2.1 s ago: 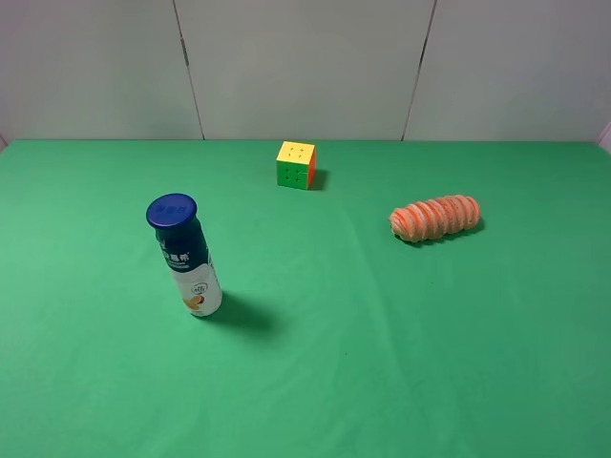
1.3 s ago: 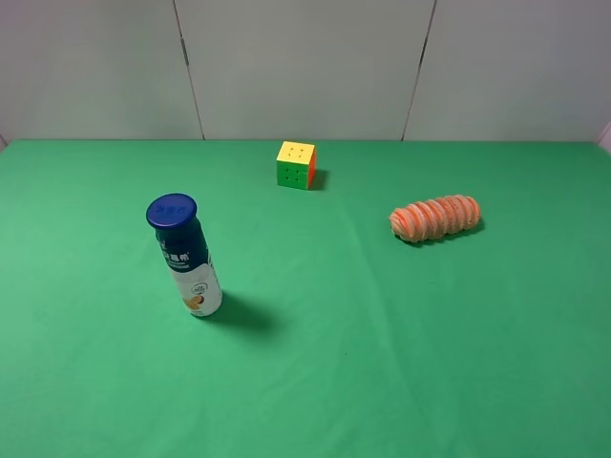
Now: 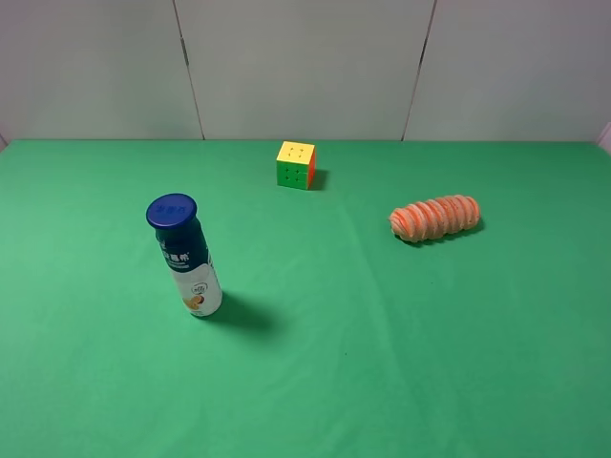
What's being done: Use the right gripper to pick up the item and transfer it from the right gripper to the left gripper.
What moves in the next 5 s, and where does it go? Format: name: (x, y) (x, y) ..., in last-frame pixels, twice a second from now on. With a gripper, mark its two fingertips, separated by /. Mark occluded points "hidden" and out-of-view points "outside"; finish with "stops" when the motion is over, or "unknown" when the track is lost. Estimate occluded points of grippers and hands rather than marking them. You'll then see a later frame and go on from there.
orange ridged spiral bread roll: (435, 219) (435, 219) (435, 219) (435, 219) (435, 219) (435, 219) (434, 219) (431, 219) (424, 198) (416, 152) (341, 143)
right gripper: outside (527, 255)/(562, 227) (507, 249)/(532, 218) (481, 242)/(495, 207) (456, 235)/(458, 196) (447, 241)/(443, 197) (445, 239)/(441, 202) (444, 228)/(443, 207) (437, 204)/(440, 188) (427, 168)/(434, 151) (355, 164)/(361, 144)

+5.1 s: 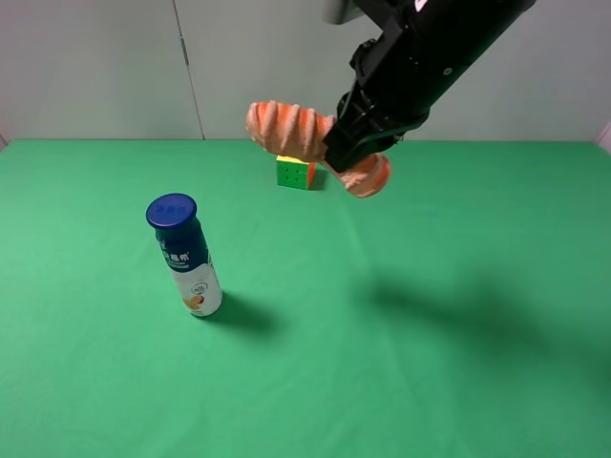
orange ridged spiral bread roll: (317, 144) (312, 141) (307, 139) (303, 136) (303, 136) (312, 141) (324, 147) (334, 156) (332, 149) (330, 142) (328, 138)
left gripper: outside outside outside outside outside (112, 90)/(154, 157) (193, 75)/(208, 152) (216, 76)/(221, 167) (232, 73)/(241, 162) (247, 70)/(261, 157) (260, 77)/(277, 158)
right gripper: (332, 166)/(337, 145) (327, 164)/(332, 143) (322, 162)/(327, 140) (318, 160)/(322, 138) (318, 159)/(323, 137) (327, 162)/(333, 141) (344, 167)/(351, 146) (366, 178)/(372, 157) (365, 172)/(372, 151) (364, 167)/(371, 146) (364, 163)/(370, 142)

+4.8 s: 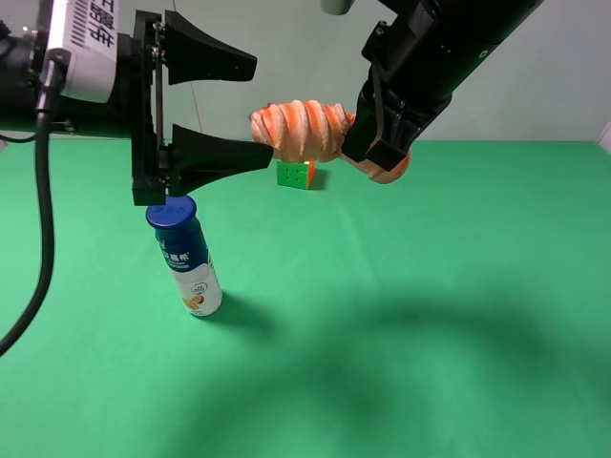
left gripper: (256, 68)/(273, 154) (266, 91)/(284, 165) (299, 90)/(316, 166) (303, 110)/(311, 148) (301, 113)/(310, 143) (300, 114)/(309, 141) (298, 116)/(308, 141) (297, 117)/(307, 141) (298, 114)/(308, 137) stops
right gripper: (364, 163)/(370, 142) (364, 163)/(370, 142) (365, 164)/(371, 143) (365, 164)/(371, 143) (365, 164)/(371, 143) (340, 177)/(377, 139) (380, 128)/(417, 90) (423, 76)/(458, 40) (520, 108)/(554, 75) outside outside

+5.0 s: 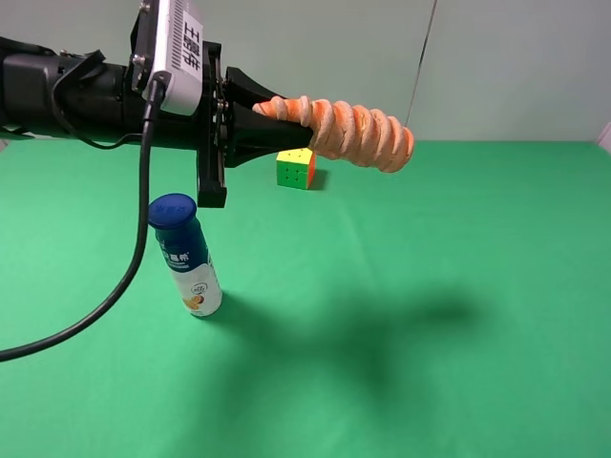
orange ridged spiral bread roll: (337, 131) (336, 131) (336, 131) (338, 129) (336, 129) (330, 126) (242, 72) (171, 67) (140, 86) (132, 118) (124, 150)
left gripper: (302, 111)/(312, 135) (302, 111)/(312, 135) (302, 111)/(312, 135) (303, 110)/(314, 133) (302, 110)/(312, 133) (296, 106)/(307, 128) (215, 61)/(224, 77) (153, 57)/(162, 71) (126, 78)/(137, 90) (119, 111)/(132, 123) (112, 144)/(128, 156)

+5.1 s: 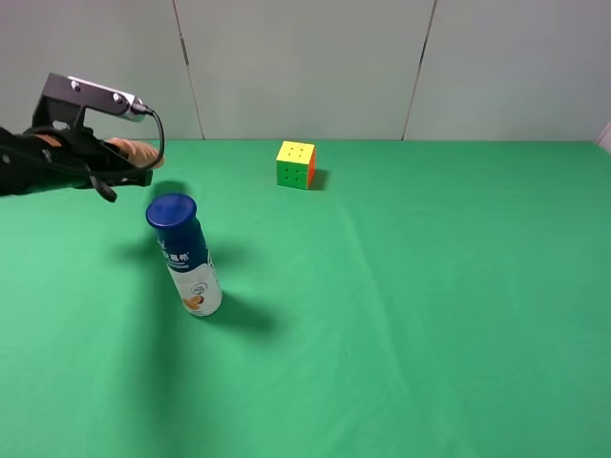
orange ridged spiral bread roll: (122, 156) (130, 171) (139, 186) (145, 199) stops
blue and white drink bottle: (186, 255) (191, 254) (196, 253) (200, 252) stops
left gripper: (111, 150)/(127, 161) (118, 169)/(135, 178) (125, 188)/(144, 195) (128, 198)/(151, 204) (112, 171)/(151, 179) (92, 134)/(142, 144) (55, 70)/(106, 82) outside outside outside outside

